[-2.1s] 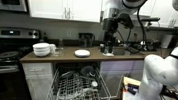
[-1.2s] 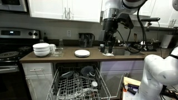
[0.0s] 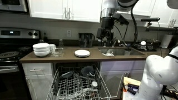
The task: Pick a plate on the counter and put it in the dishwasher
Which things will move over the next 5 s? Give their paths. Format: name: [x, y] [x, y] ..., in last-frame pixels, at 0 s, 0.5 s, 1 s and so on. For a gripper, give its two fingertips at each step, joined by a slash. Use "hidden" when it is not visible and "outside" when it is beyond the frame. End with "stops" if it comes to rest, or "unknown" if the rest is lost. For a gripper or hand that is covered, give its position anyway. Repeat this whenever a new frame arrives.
gripper: [108, 46]/[100, 46] [101, 39]/[94, 38] [94, 38]/[87, 38] [91, 43]/[84, 43] [91, 44]/[83, 45] [89, 47]/[82, 48] [90, 51]/[83, 55] [89, 46]/[83, 51] [88, 47]/[82, 51] [88, 47]/[83, 52] [85, 46]/[81, 52]

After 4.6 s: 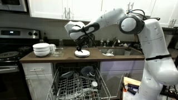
gripper: [88, 47]/[83, 52] [84, 46]/[80, 51] [82, 48]/[78, 54] [83, 49]/[79, 55] [83, 49]/[79, 55] [83, 49]/[80, 55] [83, 48]/[80, 55] [82, 48]/[79, 54] stops

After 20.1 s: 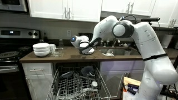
gripper: [84, 51]/[84, 52] [84, 51]/[84, 52] [83, 51]/[83, 52] [83, 52]/[82, 52] [82, 52]/[82, 52] [82, 51]/[82, 52] [83, 49]/[81, 54] [84, 48]/[81, 54] [85, 49]/[83, 53] [84, 50]/[83, 52] [84, 48]/[83, 53]

